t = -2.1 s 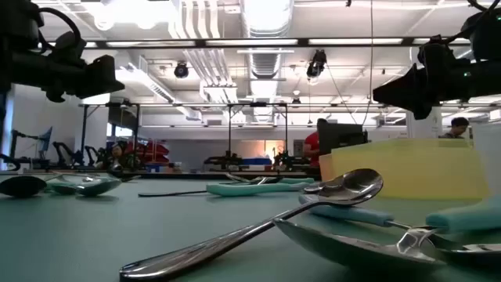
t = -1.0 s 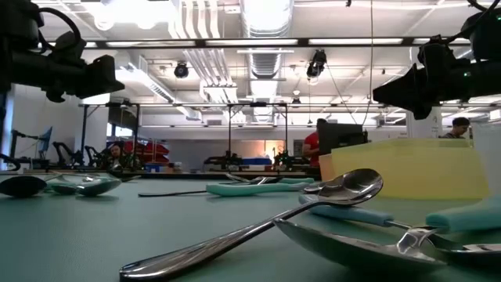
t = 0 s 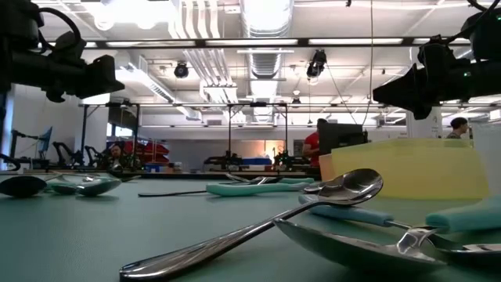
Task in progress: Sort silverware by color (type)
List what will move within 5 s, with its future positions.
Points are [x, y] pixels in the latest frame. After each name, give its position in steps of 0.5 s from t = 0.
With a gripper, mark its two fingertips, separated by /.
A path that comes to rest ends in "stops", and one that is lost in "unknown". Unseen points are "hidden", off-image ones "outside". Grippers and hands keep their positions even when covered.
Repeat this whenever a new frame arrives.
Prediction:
robot's right gripper: [373, 105]/[374, 108] [373, 105]/[374, 108] [373, 105]/[374, 108] [373, 105]/[374, 108] [373, 105]/[374, 109] [373, 105]/[374, 110] [368, 106]/[368, 113] [363, 87]/[358, 94] [407, 70]/[385, 80] [376, 88]/[345, 100] [308, 175]/[283, 177]

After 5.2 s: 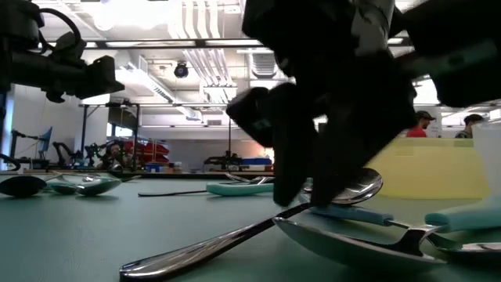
all-metal silver spoon: [262, 224] [252, 224] [326, 107] [384, 79] hidden hidden hidden hidden hidden hidden hidden
white plastic bin: [490, 158] [490, 158] [490, 158] [490, 158] [490, 158] [490, 158] [490, 158] [493, 153] [496, 148] hidden hidden
robot's right gripper: [311, 215]/[285, 213] [302, 228]/[296, 227] [305, 117]/[304, 117] [375, 91]/[375, 91] [441, 141]/[440, 141] [446, 144]/[444, 144] [399, 81]/[393, 95] [485, 121]/[456, 138] [470, 144]/[430, 153] [464, 192]/[414, 195] outside/[439, 247]

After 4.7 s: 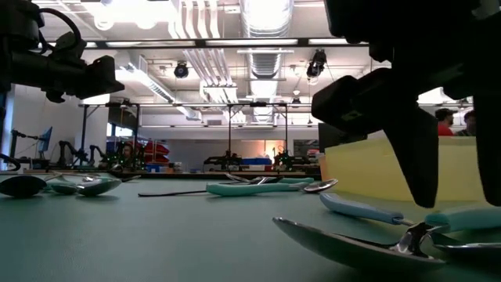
teal-handled spoon: [401, 239] [401, 240] [376, 103] hidden hidden hidden hidden hidden hidden hidden hidden
blue-handled spoon: [298, 186] [298, 186] [298, 186] [298, 186] [298, 186] [298, 186] [298, 186] [298, 186] [298, 186] [298, 186] [306, 179]
robot's right gripper: [480, 206]/[424, 207] [472, 265]/[433, 257] [434, 131]/[423, 134] outside outside outside/[498, 46] [332, 81]/[327, 85] [295, 150]/[293, 145] [292, 184]/[289, 178] [291, 195]/[289, 193] [288, 192]/[287, 191]

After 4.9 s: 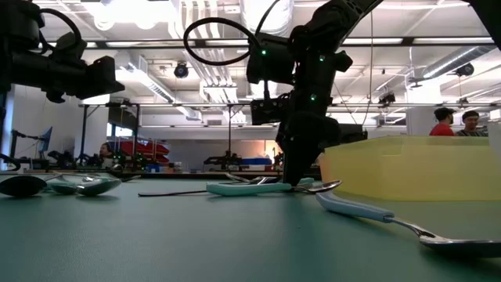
blue-handled spoon: [297, 186] [339, 149] [380, 112] [380, 119] [380, 124] hidden hidden hidden hidden hidden hidden
teal-handled spoon: [274, 188] [274, 188] [274, 188] [274, 188] [274, 188] [274, 188] [274, 188] [274, 188] [283, 168] [341, 80] [487, 29]
robot's right gripper: [293, 206]/[293, 205] [309, 118]/[309, 118] [381, 109]/[382, 109] [406, 132]/[408, 130] [367, 109]/[372, 114] [323, 120]/[319, 126] [297, 165]/[293, 164] [298, 194]/[295, 190] [301, 183]/[301, 183] [370, 83]/[369, 84] outside

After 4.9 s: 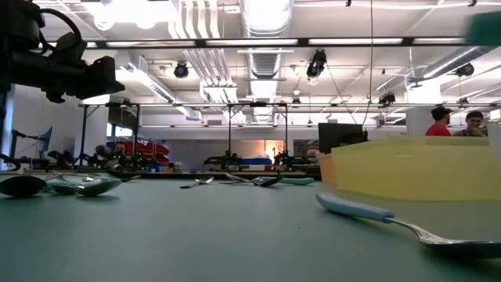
blue-handled spoon: [408, 225] [408, 225] [408, 225] [408, 225] [408, 225] [409, 221] [397, 191] [366, 130] [359, 99] [389, 115] hidden
robot's right gripper: outside outside outside [458, 47]/[468, 71] [401, 165]/[413, 179] [344, 207]/[360, 211] [351, 225]/[360, 225] [326, 171]/[328, 172] [366, 76]/[366, 77] [380, 110]/[380, 110] [375, 126]/[380, 123]

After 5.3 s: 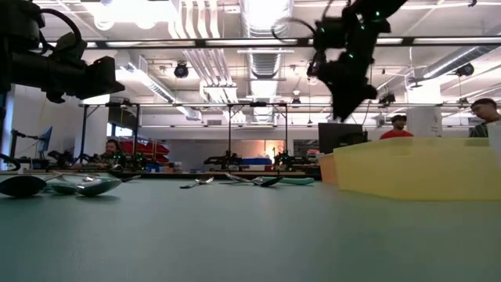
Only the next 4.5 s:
teal-handled spoon: [271, 180] [271, 180] [271, 180] [270, 176] [276, 149] [328, 67] [462, 26] hidden hidden hidden
robot's right gripper: [334, 117]/[340, 119] [291, 145]/[294, 145] [289, 168]/[293, 167] [292, 181]/[295, 180] [296, 152]/[297, 152] [353, 55]/[353, 59] outside outside outside [299, 114]/[308, 121]

